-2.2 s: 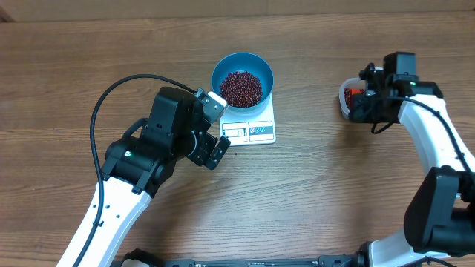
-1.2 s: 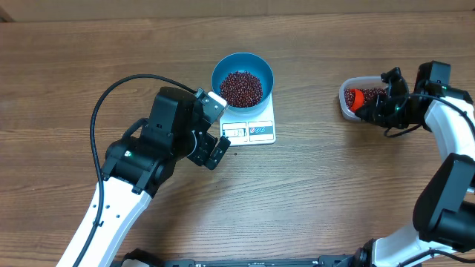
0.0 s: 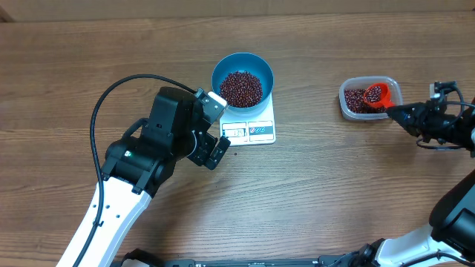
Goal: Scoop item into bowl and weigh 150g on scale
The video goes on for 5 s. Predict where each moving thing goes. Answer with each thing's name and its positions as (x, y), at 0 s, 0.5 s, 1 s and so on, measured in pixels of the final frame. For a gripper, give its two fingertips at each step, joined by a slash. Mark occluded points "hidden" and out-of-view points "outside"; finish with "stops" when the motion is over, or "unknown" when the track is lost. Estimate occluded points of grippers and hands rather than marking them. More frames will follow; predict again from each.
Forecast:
red measuring scoop: (381, 99) (343, 87) (304, 76) (280, 68) (269, 65) (264, 65) (264, 65) (261, 68) stops
robot's right gripper: (387, 112)/(387, 112) (382, 108)/(382, 108) (327, 93)/(327, 93) (280, 82)/(280, 82) (273, 82)/(273, 82) (272, 83)/(272, 83) (274, 82)/(274, 82) (268, 85)/(268, 85) stops

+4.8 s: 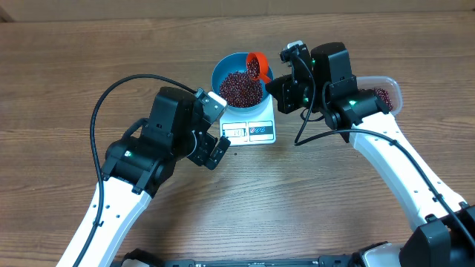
red measuring scoop: (260, 69) (263, 70) (266, 68) (258, 73) (258, 73) (258, 73) (258, 73) (258, 76) stops

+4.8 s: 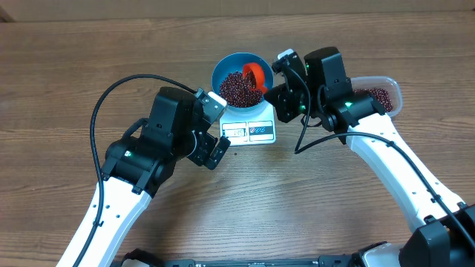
red measuring scoop: (257, 79) (258, 78) (259, 76) (271, 76) (328, 75) (373, 88) (383, 91) (368, 83) (349, 77) (331, 71) (294, 69)
robot's right gripper: (268, 95)/(268, 95) (271, 93)/(271, 93) (271, 93)/(271, 93) (270, 92)/(270, 92) (329, 84)/(329, 84) (378, 102)/(378, 102) (378, 109)/(378, 109) (377, 106)/(377, 106) (376, 106)/(376, 106) (349, 98)/(349, 98) (278, 86)/(278, 86)

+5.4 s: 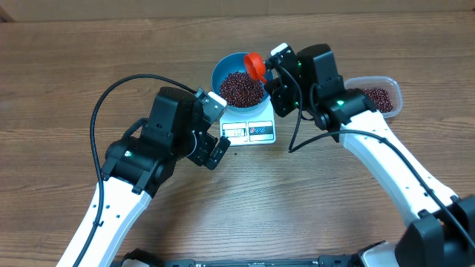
red measuring scoop: (258, 70) (246, 72) (244, 74) (246, 76) (246, 78) (246, 80) (245, 82) (244, 84) (248, 82) (248, 75) (256, 72)
robot's right gripper: (268, 86)/(268, 86) (258, 92)/(258, 92) (262, 92)/(262, 92) (262, 94)/(262, 94) (260, 97)/(260, 97) (259, 97)/(259, 97) (254, 101)/(254, 101) (255, 98)/(255, 98) (257, 98)/(257, 98) (261, 86)/(261, 86) (269, 82)/(269, 82)

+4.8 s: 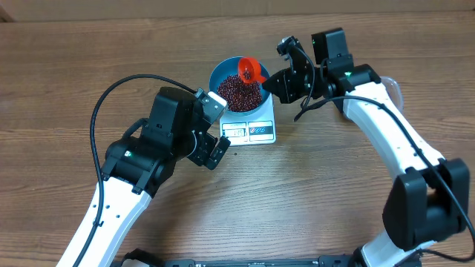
red measuring scoop: (254, 73) (260, 72) (258, 79) (257, 83) (257, 80) (258, 79) (258, 79) (257, 80) (257, 81) (257, 83) (266, 77)
robot's right gripper: (266, 85)/(266, 85) (271, 86)/(271, 86) (268, 90)/(268, 90) (268, 95)/(268, 95) (268, 93)/(268, 93) (269, 93)/(269, 93) (269, 93)/(269, 93) (267, 98)/(267, 98) stops

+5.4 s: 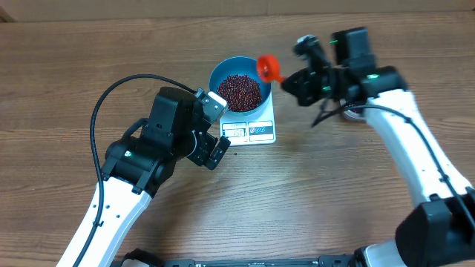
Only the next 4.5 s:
red measuring scoop: (273, 73) (369, 73) hidden hidden hidden (367, 103) (367, 108) (367, 110) hidden hidden
robot's right gripper: (285, 85)/(285, 85) (375, 88)/(375, 88) (379, 97)/(379, 97) (380, 103)/(380, 103) (377, 102)/(377, 102) (361, 110)/(375, 120) (369, 121)/(390, 137) (367, 105)/(393, 122) (283, 112)/(312, 108) (268, 119)/(300, 111)

